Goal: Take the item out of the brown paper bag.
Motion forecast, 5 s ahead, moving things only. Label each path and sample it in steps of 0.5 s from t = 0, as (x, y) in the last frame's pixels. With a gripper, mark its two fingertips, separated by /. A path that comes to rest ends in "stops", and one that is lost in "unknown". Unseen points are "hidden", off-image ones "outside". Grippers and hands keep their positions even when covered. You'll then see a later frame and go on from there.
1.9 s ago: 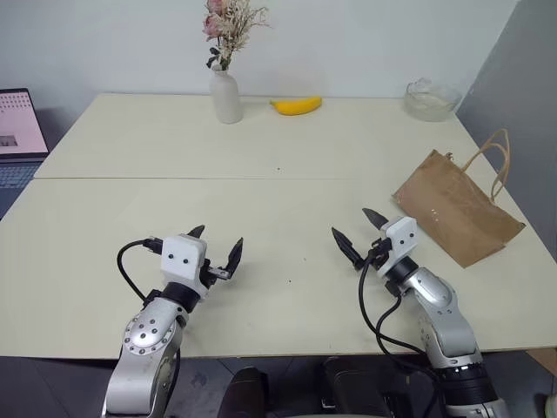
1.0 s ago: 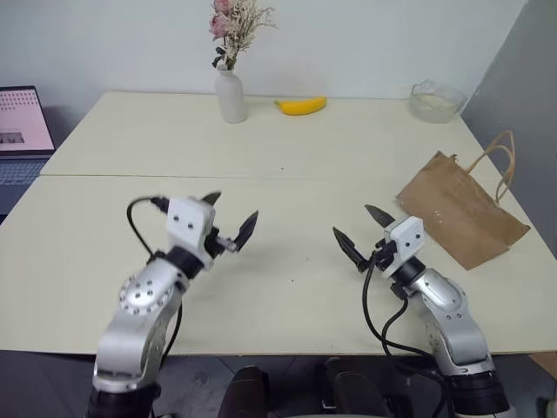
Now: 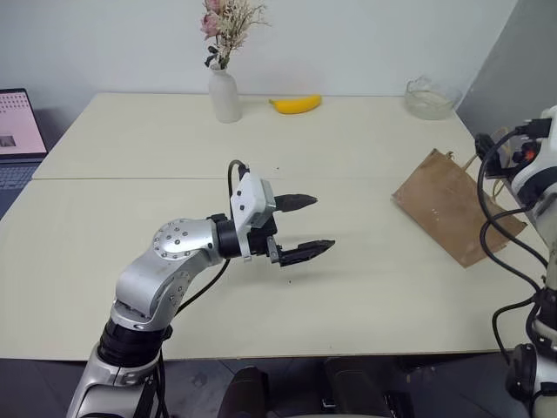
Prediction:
brown paper bag: (459, 207) (460, 204) (444, 185) (351, 160) (319, 169) (287, 179) (281, 181) stops
left gripper: (318, 200)/(335, 241) (317, 201)/(335, 243) (299, 206)/(320, 245) (250, 227)/(280, 252) (234, 233)/(268, 255) (217, 238)/(256, 257) (221, 235)/(260, 256) (229, 234)/(265, 257) (221, 235)/(256, 258) (218, 246)/(253, 271) (221, 226)/(252, 249)
right gripper: (478, 137)/(496, 142) (477, 140)/(482, 137) (453, 118)/(457, 114) (351, 92)/(355, 88) (306, 114)/(309, 109) (261, 135)/(263, 131) (266, 149)/(262, 124) (290, 115)/(302, 75) (292, 182)/(309, 149) (287, 235)/(305, 212) (297, 222)/(318, 197)

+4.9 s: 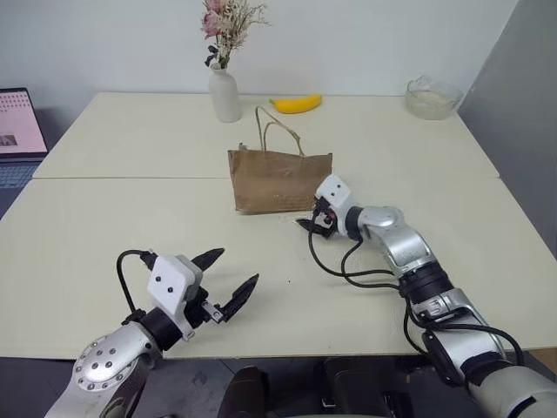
brown paper bag: (280, 179) (280, 179) (282, 182) (280, 193) (284, 227) (285, 235) (285, 235) (285, 235) (285, 232) (288, 223) (289, 218)
left gripper: (225, 248)/(259, 273) (208, 138)/(225, 150) (240, 139)/(246, 145) (248, 183)/(251, 188) (246, 221)/(245, 250) (252, 246)/(247, 280) (261, 269)/(252, 302) (269, 289)/(258, 316) (282, 270)/(279, 277) (303, 222)/(302, 226) (307, 206)/(306, 210)
right gripper: (295, 220)/(316, 198) (306, 229)/(327, 196) (317, 232)/(340, 203) (330, 253)/(352, 221) (338, 277)/(354, 240) (338, 292)/(350, 252) (336, 305)/(346, 263) (334, 316)/(341, 272) (320, 322)/(326, 276) (290, 329)/(295, 284) (282, 308)/(285, 289)

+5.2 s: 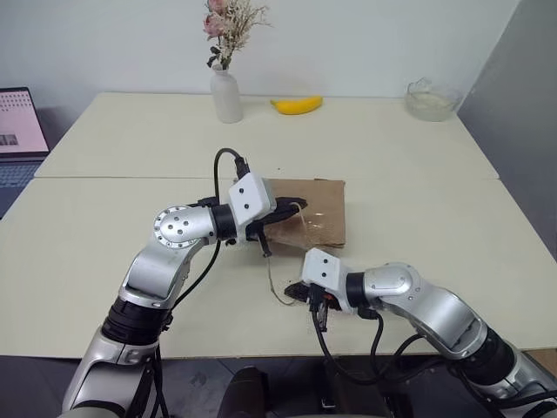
brown paper bag: (289, 218) (290, 218) (290, 218) (290, 218) (292, 211) (293, 206) (295, 202) (299, 209) (301, 218) (302, 227) (302, 228)
yellow-orange mango: hidden hidden hidden hidden (286, 213) (287, 212) (286, 209) (285, 215) (285, 223) (285, 231) (287, 233)
left gripper: (307, 202)/(306, 206) (306, 202)/(305, 206) (307, 200)/(306, 204) (307, 198)/(306, 202) (294, 146)/(295, 150) (296, 136)/(298, 140) (316, 154)/(317, 158) (324, 167)/(326, 171) (324, 168)/(326, 173) (324, 170)/(326, 175) (321, 163)/(323, 167)
right gripper: (284, 293)/(285, 289) (292, 282)/(295, 274) (288, 292)/(291, 286) (284, 302)/(286, 298) (287, 303)/(288, 300) (295, 290)/(297, 279) (318, 292)/(323, 256) (317, 281)/(325, 242) (298, 271)/(311, 238) (279, 261)/(298, 234) (275, 253)/(292, 226)

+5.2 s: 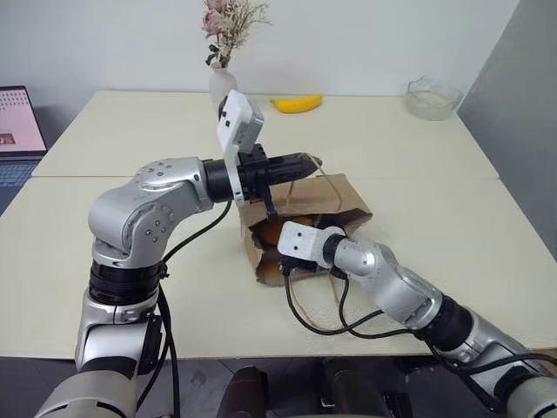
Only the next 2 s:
brown paper bag: (302, 228) (301, 226) (297, 220) (291, 212) (288, 206)
yellow-orange mango: (287, 233) (286, 233) (306, 229) (361, 221) (393, 218)
left gripper: (319, 159)/(321, 163) (304, 151)/(306, 155) (290, 145)/(292, 150) (282, 145)/(283, 149) (277, 145)/(278, 150)
right gripper: (275, 250)/(290, 223) (274, 247)/(287, 220) (296, 244)/(308, 216) (348, 235)/(362, 208) (378, 236)/(402, 199)

